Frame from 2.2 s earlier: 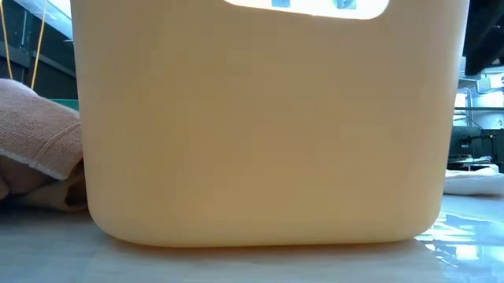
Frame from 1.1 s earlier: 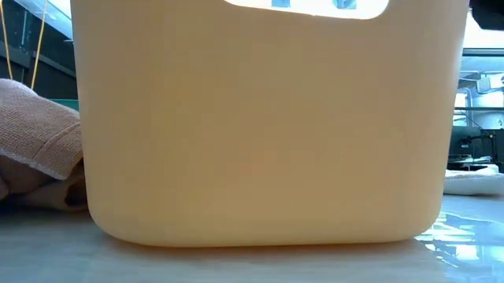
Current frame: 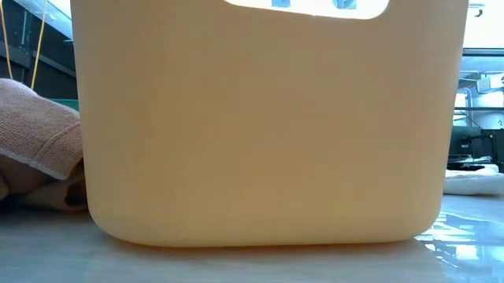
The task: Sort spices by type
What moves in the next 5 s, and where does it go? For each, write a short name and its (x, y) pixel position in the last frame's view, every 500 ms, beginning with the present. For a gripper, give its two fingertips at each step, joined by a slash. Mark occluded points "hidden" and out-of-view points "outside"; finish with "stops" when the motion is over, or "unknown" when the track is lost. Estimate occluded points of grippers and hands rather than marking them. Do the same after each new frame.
right gripper: outside outside outside outside outside outside outside (213, 67)/(244, 71) (205, 65)/(248, 69) (225, 48)/(266, 52) (274, 21)/(290, 25)

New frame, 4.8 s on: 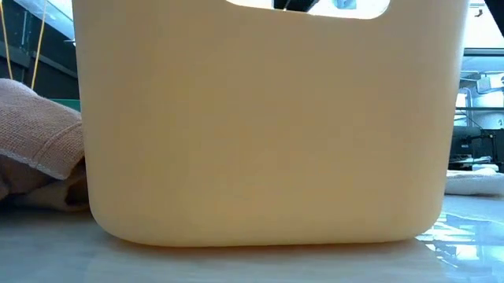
right gripper: (268, 25)/(287, 30) (283, 16)/(293, 18) (280, 5)/(293, 18) stops

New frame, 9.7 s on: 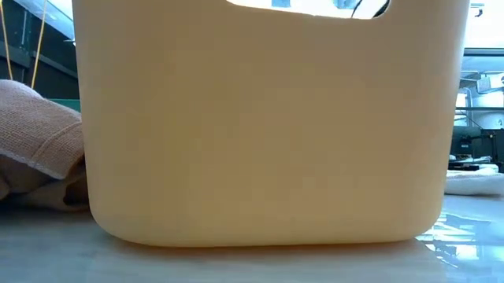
glass seasoning jar with tan label: hidden hidden hidden hidden hidden hidden hidden (451, 140) (460, 140) stops
right gripper: outside outside outside outside (345, 104)/(386, 104) (343, 106)/(390, 106) (362, 86)/(409, 86) (409, 63)/(458, 57) (390, 24)/(447, 29) (372, 33)/(432, 36) (374, 35)/(435, 35)

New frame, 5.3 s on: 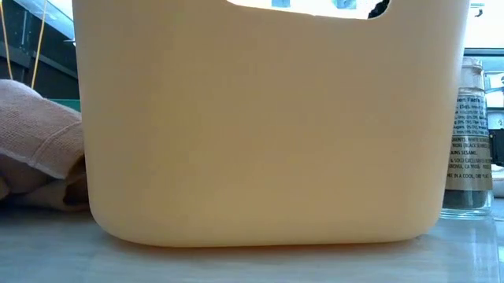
glass seasoning jar with tan label: (462, 140) (460, 140) (461, 140) (384, 75) (307, 9) hidden hidden hidden hidden hidden hidden
right gripper: (382, 31)/(441, 31) (417, 43)/(474, 43) (429, 96)/(483, 97) outside outside (283, 71)/(335, 75) (281, 66)/(339, 70) (300, 45)/(365, 49) (335, 15)/(402, 20) (371, 32)/(419, 34) (387, 45)/(423, 44)

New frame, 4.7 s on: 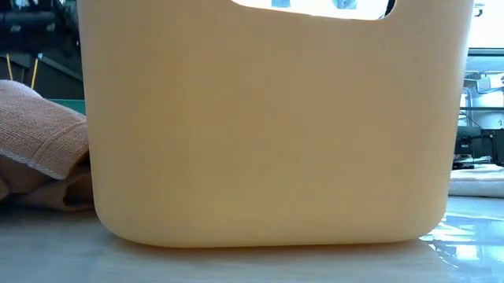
left gripper: (161, 59)/(146, 71) (159, 66)/(143, 77) (156, 73)/(140, 83) (153, 79)/(137, 89) (151, 83)/(135, 93) stops
right gripper: (386, 39)/(425, 39) (387, 49)/(421, 48) (389, 59)/(417, 56) (390, 71)/(413, 67) (390, 90)/(413, 89) (391, 112)/(415, 113) (396, 132)/(420, 134) (390, 108)/(413, 108) (390, 100)/(413, 98) (390, 92)/(413, 88) (390, 90)/(413, 86)

